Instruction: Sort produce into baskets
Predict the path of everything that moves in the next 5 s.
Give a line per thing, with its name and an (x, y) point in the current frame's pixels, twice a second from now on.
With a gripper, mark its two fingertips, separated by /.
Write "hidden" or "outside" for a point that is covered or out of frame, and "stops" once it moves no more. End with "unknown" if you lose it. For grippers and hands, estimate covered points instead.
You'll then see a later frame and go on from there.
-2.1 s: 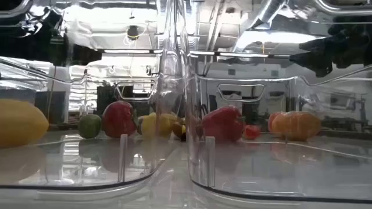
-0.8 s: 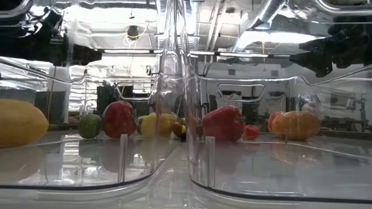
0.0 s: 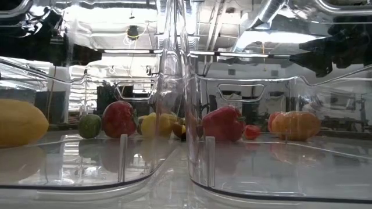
robot's left gripper: (101, 58)/(101, 56) (101, 58)/(101, 56) (101, 58)/(101, 56) (101, 58)/(101, 56) (101, 54)/(101, 40) (100, 55)/(101, 41) (97, 64)/(101, 50) (98, 53)/(100, 38) (106, 36)/(105, 21) (136, 60)/(139, 53) (154, 81)/(154, 77)
robot's right gripper: (298, 50)/(289, 62) (298, 50)/(289, 62) (298, 50)/(289, 62) (298, 50)/(289, 62) (298, 50)/(289, 62) (298, 50)/(289, 62) (298, 48)/(289, 60) (297, 43)/(288, 58) (292, 32)/(286, 51) (278, 45)/(277, 62) (268, 34)/(265, 54)

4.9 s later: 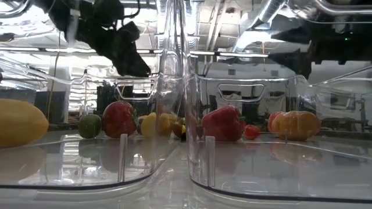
yellow lemon: hidden hidden hidden hidden hidden (146, 28) (121, 115) (81, 123) stops
robot's left gripper: (152, 78)/(153, 73) (159, 100)/(161, 98) (151, 119)/(150, 122) (142, 123)/(140, 127) (143, 120)/(143, 122) (151, 37)/(144, 27) (129, 44)/(110, 27) (82, 45)/(59, 28) (18, 73)/outside (25, 104)/(8, 91) (23, 128)/(8, 118)
robot's right gripper: (270, 37)/(267, 56) (249, 55)/(249, 67) (247, 65)/(247, 75) (248, 63)/(248, 75) (248, 64)/(248, 76) (249, 68)/(249, 79) (249, 67)/(249, 80) (251, 66)/(251, 79) (245, 59)/(246, 69) stops

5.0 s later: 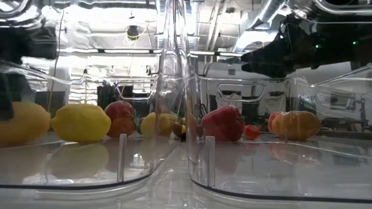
yellow-orange mango: (17, 124) (25, 98) (42, 81) (90, 101) (138, 121) (128, 122) (120, 123) stops
robot's left gripper: (23, 128)/(8, 118) (20, 130)/(8, 125) (50, 65)/(43, 54) (92, 49)/(86, 31) (93, 52)/(89, 39) (68, 96)/(55, 97) (93, 94)/(73, 102) (101, 115)/(77, 124) (96, 120)/(79, 125) (87, 102)/(75, 103) (111, 56)/(104, 53)

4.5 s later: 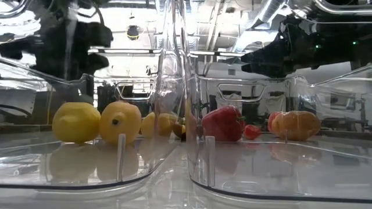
green bumpy gourd: hidden hidden hidden hidden hidden hidden hidden hidden (212, 53) (238, 95) (249, 127)
robot's left gripper: (87, 102)/(75, 103) (111, 56)/(104, 53) (126, 30)/(118, 16) (129, 53)/(122, 37) (151, 84)/(150, 77) (167, 103)/(160, 102) (169, 127)/(160, 130) (168, 112)/(163, 114) (185, 58)/(179, 54) (202, 42)/(194, 30) (173, 32)/(166, 26)
robot's right gripper: (242, 59)/(243, 69) (242, 59)/(243, 69) (242, 59)/(243, 69) (242, 58)/(243, 68) (242, 58)/(243, 68) (242, 58)/(243, 68) (242, 58)/(243, 68) (242, 57)/(242, 67) (241, 59)/(243, 69) (241, 65)/(244, 74) (223, 83)/(230, 81)

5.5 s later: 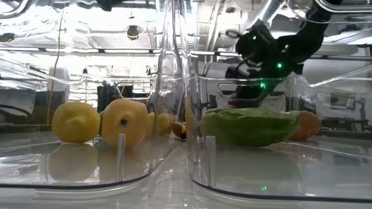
green bumpy gourd: (249, 127) (249, 127) (249, 127) (249, 127) (249, 127) (238, 126) (222, 126) stops
red bell pepper: (223, 124) (223, 122) (220, 26) (218, 31) (233, 44) (269, 94) (277, 116) (275, 117) (274, 117) (274, 117) (280, 117)
orange-brown potato: (296, 126) (296, 126) (296, 126) (296, 126) (296, 126) (296, 126) (296, 126) (296, 126) hidden (260, 19) (276, 85)
robot's right gripper: (219, 121)/(227, 112) (219, 112)/(228, 109) (202, 16)/(206, 34) (170, 5)/(171, 35) (208, 21)/(207, 49) (233, 40)/(235, 59) (273, 91)/(280, 87) (297, 133)/(301, 122) (291, 122)/(295, 114) (253, 6)/(249, 31) (252, 63)/(256, 67)

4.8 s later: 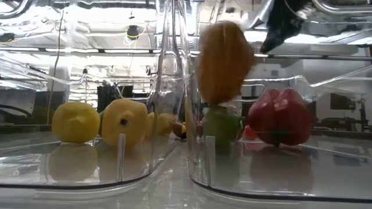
green bumpy gourd: (221, 126) (224, 127) (225, 127) (225, 111) (219, 124) stops
orange-brown potato: (224, 63) (353, 118) (305, 118) (309, 94) (321, 117) (324, 117) stops
clear plastic bin: (282, 105) (282, 105) (282, 105) (278, 72) (277, 105) stops
robot's right gripper: (263, 35)/(259, 56) (252, 101)/(256, 99) (245, 119)/(247, 120) (241, 117)/(242, 117) (246, 110)/(247, 109) (246, 123)/(245, 119) (253, 133)/(251, 128) (265, 132)/(263, 126) (265, 130)/(265, 127) (264, 139)/(265, 135) (270, 126)/(270, 125)

